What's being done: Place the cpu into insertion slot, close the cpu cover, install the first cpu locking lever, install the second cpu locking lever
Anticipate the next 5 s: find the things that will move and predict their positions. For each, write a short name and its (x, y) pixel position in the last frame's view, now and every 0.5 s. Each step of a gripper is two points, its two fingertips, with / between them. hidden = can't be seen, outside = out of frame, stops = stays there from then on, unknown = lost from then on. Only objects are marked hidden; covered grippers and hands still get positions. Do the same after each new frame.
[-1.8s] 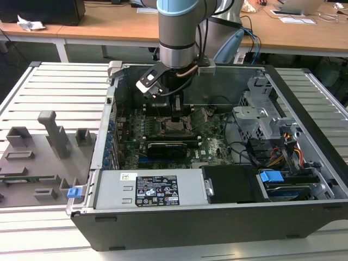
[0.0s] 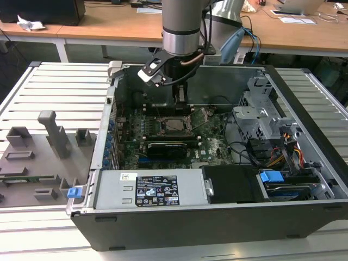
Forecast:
gripper: (179, 115)/(179, 115) (182, 115)/(182, 115) (185, 114)/(185, 113) (188, 113)/(188, 113) (192, 113)/(192, 113) (195, 113)/(195, 113) (198, 113)/(198, 113) (200, 113)/(200, 112) (203, 113)/(203, 113) (205, 113)/(205, 113) (208, 113)/(208, 113)

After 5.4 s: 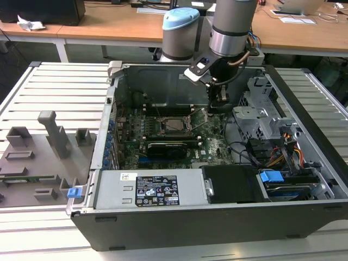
gripper: (211, 113)/(211, 113) (213, 114)/(213, 114) (213, 116)/(213, 116) (212, 116)/(212, 116) (210, 116)/(210, 116) (209, 116)/(209, 116) (207, 116)/(207, 116) (206, 116)/(206, 116) stops

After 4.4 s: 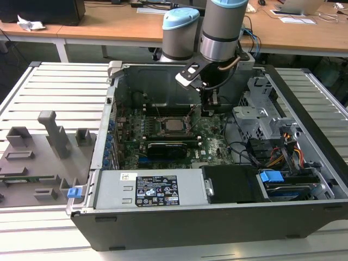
metal CPU socket cover: (194, 117) (193, 117) (192, 117) (190, 117) (189, 117) (188, 117) (185, 118) (182, 119) (179, 122) (176, 125) (176, 125)
gripper: (204, 116)/(204, 116) (203, 116)/(203, 116) (202, 116)/(202, 116) (201, 116)/(200, 116) (199, 116)/(199, 116) (198, 116)/(198, 116) (195, 116)/(195, 116) (193, 117)/(193, 117) (191, 117)/(191, 117) (190, 117)/(190, 117) (188, 118)/(188, 117)

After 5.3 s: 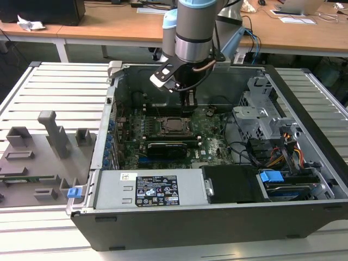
gripper: (185, 118)/(185, 117) (182, 118)/(181, 118) (179, 118)/(179, 118) (178, 118)/(178, 118) (177, 118)/(177, 117) (178, 114)/(178, 114) stops

